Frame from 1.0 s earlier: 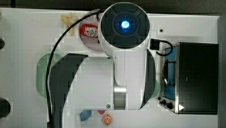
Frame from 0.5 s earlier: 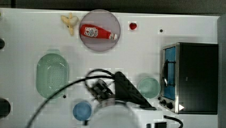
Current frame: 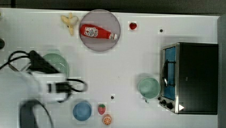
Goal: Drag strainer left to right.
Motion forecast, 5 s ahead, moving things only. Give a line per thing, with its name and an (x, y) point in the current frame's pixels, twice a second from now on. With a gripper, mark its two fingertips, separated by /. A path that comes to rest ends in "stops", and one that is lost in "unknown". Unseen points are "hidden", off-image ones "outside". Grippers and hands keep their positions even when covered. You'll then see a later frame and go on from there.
green oval strainer: (53, 76) (53, 76) (53, 76) (54, 77) (55, 77) (63, 76) (78, 75) (93, 75) (106, 75) (114, 76) (122, 76)
gripper: (67, 88)/(49, 72) (46, 100)/(38, 85) (49, 90)/(48, 74) (63, 85)/(62, 71) (66, 86)/(66, 72) (74, 83)/(74, 68) (89, 82)/(90, 68) (106, 82)/(108, 68) (117, 82)/(118, 68) (130, 83)/(131, 69) (130, 88)/(129, 73)

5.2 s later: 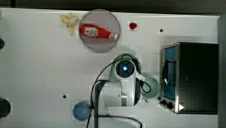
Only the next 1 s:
gripper: (128, 87)/(124, 73) (126, 81)/(116, 63) (139, 102)/(124, 80)

